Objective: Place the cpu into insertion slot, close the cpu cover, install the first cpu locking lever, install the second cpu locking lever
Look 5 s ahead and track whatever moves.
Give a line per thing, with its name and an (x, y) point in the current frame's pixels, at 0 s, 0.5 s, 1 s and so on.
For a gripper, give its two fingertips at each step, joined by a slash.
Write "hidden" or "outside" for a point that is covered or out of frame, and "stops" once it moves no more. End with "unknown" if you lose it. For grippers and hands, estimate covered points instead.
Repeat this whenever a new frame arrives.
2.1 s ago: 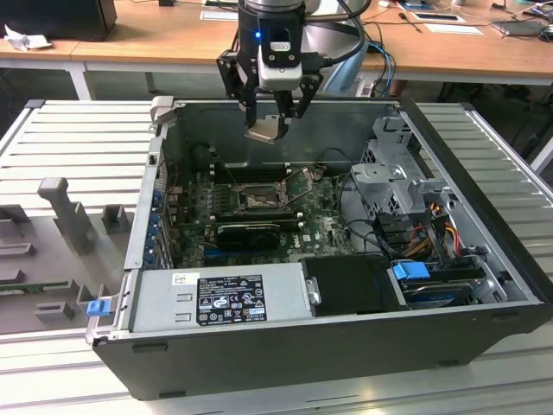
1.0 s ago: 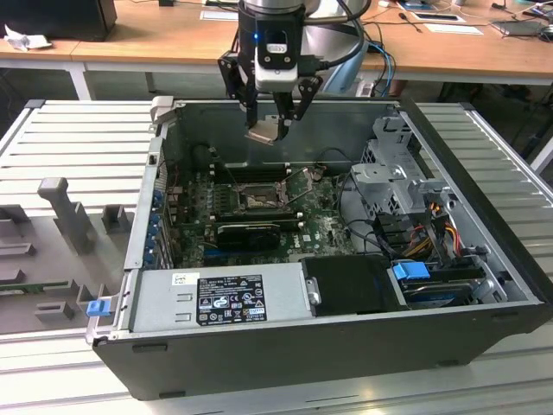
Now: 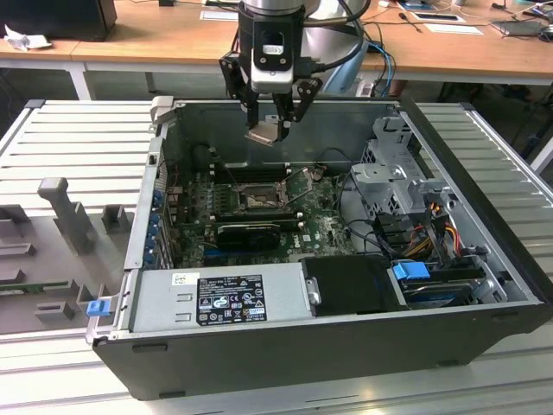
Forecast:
gripper: (280, 139)/(255, 129) (280, 140)/(255, 130) (280, 141)/(256, 130) (280, 142)/(256, 130) (280, 142)/(257, 131) (280, 143)/(257, 131) (280, 143)/(258, 131) (280, 145)/(258, 132) (280, 146)/(259, 133) (280, 149)/(259, 136) (280, 151)/(259, 138)

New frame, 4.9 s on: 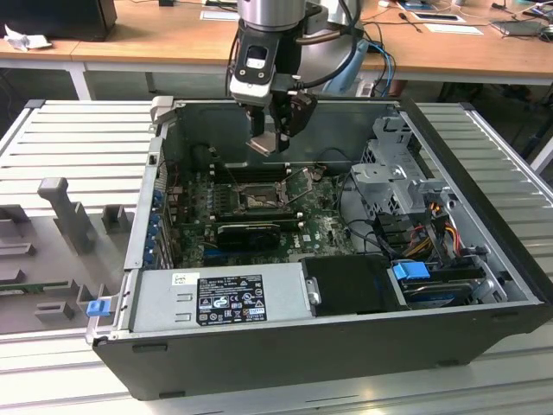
silver CPU chip: (266, 144) (266, 144) (266, 144) (267, 145) (267, 147) (267, 149) (267, 151) (267, 153) (267, 154) (267, 156) (267, 159)
gripper: (280, 151)/(259, 138) (280, 152)/(260, 139) (280, 153)/(261, 139) (279, 155)/(263, 139) (279, 156)/(264, 140) (278, 159)/(265, 143) (277, 162)/(266, 145) (276, 164)/(267, 146) stops

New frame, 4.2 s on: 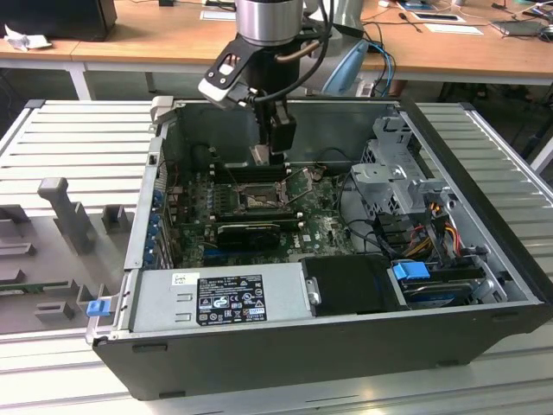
silver CPU chip: (267, 155) (267, 157) (267, 160) (267, 163) (267, 166) (266, 169) (266, 172) (266, 176) (265, 181) (265, 186) (264, 187)
gripper: (275, 165)/(267, 147) (274, 166)/(268, 148) (274, 167)/(268, 149) (273, 173)/(269, 155) (272, 178)/(269, 160) (271, 181)/(270, 163) (271, 184)/(270, 166) (270, 187)/(269, 169) (270, 192)/(269, 174) (269, 197)/(267, 179) (268, 198)/(266, 180)

